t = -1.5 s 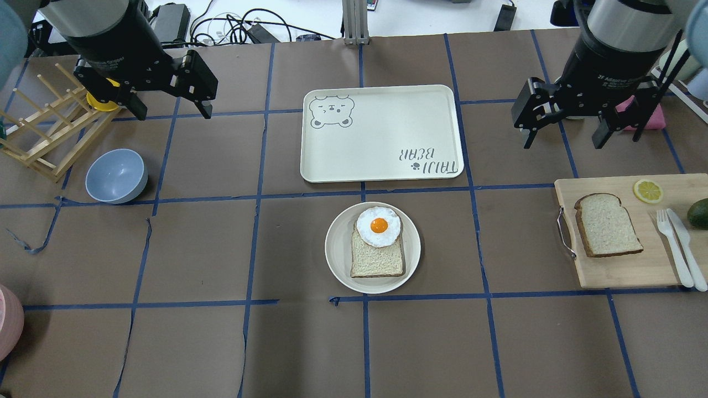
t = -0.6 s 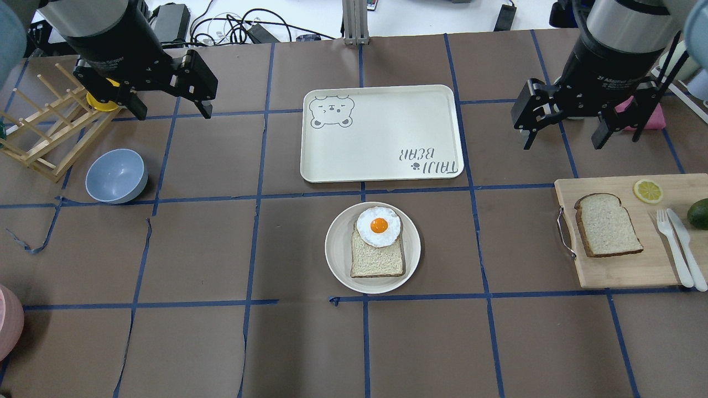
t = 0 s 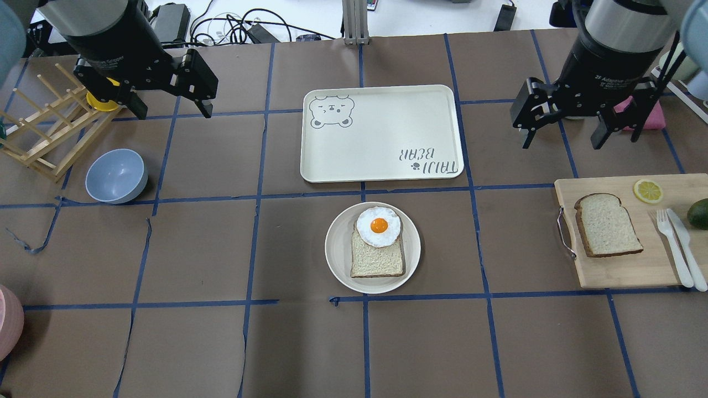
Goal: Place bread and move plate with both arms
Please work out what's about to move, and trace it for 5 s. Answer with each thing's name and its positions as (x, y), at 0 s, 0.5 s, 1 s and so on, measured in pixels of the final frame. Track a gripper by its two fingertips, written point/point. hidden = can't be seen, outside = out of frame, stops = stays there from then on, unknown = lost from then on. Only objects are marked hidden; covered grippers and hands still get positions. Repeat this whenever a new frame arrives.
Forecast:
robot's right gripper: (526, 143)/(592, 144) (523, 142)/(589, 143) (521, 142)/(586, 143) (520, 142)/(585, 143) (520, 142)/(585, 143) (523, 143)/(587, 143) (555, 142)/(618, 142) (579, 157)/(637, 161) (582, 184)/(633, 189) (576, 191)/(622, 197) (572, 195)/(617, 202)

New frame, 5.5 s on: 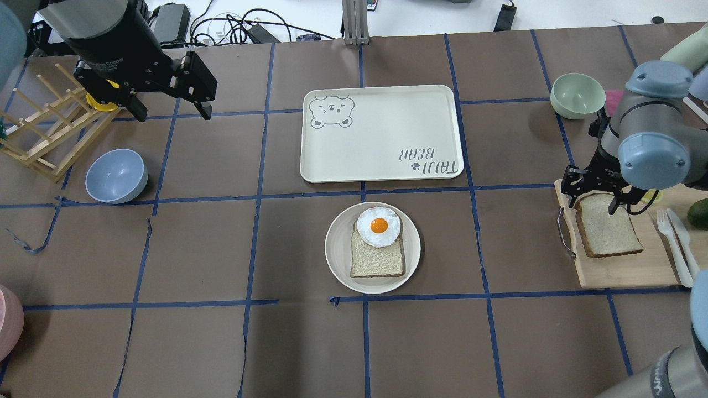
bread slice with dark crust: (608, 226) (609, 226) (610, 225) (610, 219) (606, 204) (595, 172) (527, 167) (449, 185) (402, 216) (387, 236) (388, 242)
robot's right gripper: (572, 202)/(612, 208) (576, 204)/(607, 210) (580, 207)/(599, 211) (588, 203)/(595, 204) (604, 184)/(611, 185) (588, 146)/(595, 146) (503, 141)/(510, 141) (436, 166)/(442, 167) (397, 195)/(403, 197) (390, 213)/(396, 215) (389, 220)/(395, 222)

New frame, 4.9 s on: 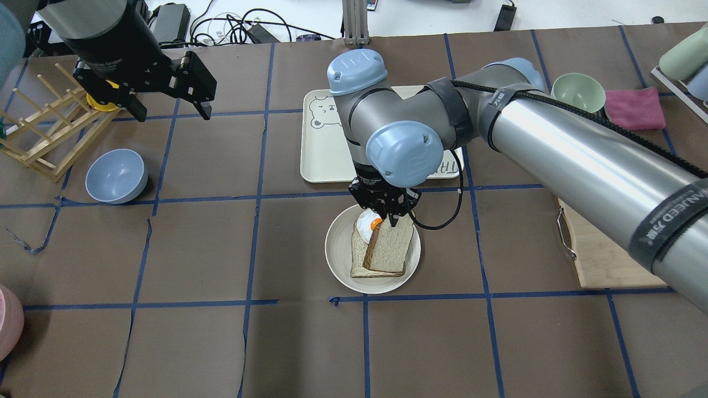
robot's left gripper: (147, 118)/(207, 115) (147, 118)/(206, 115) (147, 118)/(206, 115) (147, 118)/(206, 115) (155, 130)/(213, 128) (203, 162)/(257, 161) (264, 191)/(311, 187) (292, 217)/(335, 212) (294, 236)/(335, 231) (306, 250)/(345, 245) (308, 254)/(345, 250)
robot's right gripper: (390, 220)/(395, 222) (378, 209)/(391, 213) (360, 180)/(400, 192) (390, 140)/(437, 151) (445, 125)/(499, 131) (490, 126)/(551, 127) (509, 135)/(573, 133) (515, 142)/(581, 138) (514, 151)/(578, 147) (512, 148)/(576, 146) (512, 144)/(576, 141)

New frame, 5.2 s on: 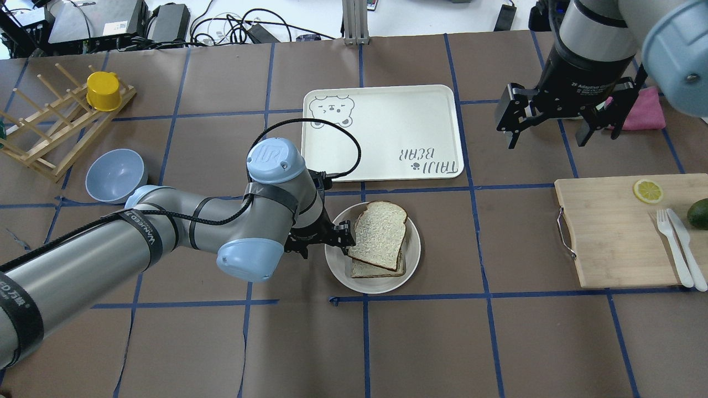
bread slice with dark crust: (378, 234) (378, 234) (378, 234) (378, 234) (388, 233) (390, 216) (381, 169) (364, 111) (364, 102) (370, 113) (373, 120)
round white plate: (373, 248) (373, 248) (373, 248) (373, 248) (382, 246) (383, 228) (374, 182) (359, 121) (359, 110) (366, 120) (371, 129)
robot's left gripper: (308, 255)/(344, 251) (309, 255)/(344, 251) (308, 254)/(341, 251) (317, 253)/(340, 251) (338, 249)/(339, 249) (339, 231)/(341, 230) (328, 192)/(330, 191) (312, 123)/(314, 122) (315, 114)/(317, 114) (325, 127)/(327, 127) (330, 134)/(332, 133)

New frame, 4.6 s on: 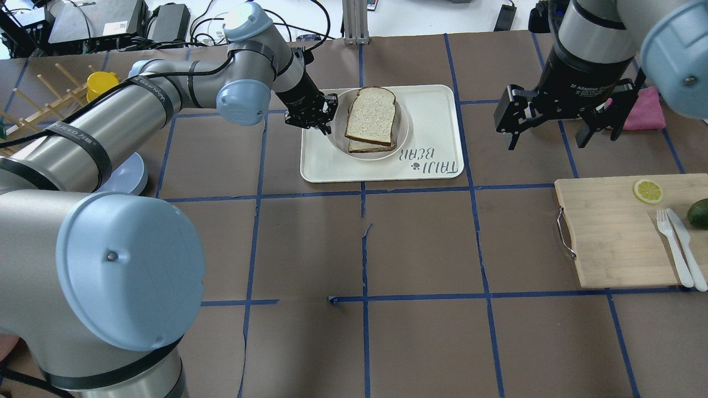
robot's left gripper: (327, 130)/(328, 130) (331, 136)/(332, 135) (324, 136)/(337, 132) (274, 116)/(314, 110) (213, 102)/(266, 102) (176, 115)/(233, 116) (176, 114)/(232, 111) (170, 112)/(227, 110) (169, 113)/(225, 111) (169, 115)/(226, 113) (170, 118)/(227, 116)

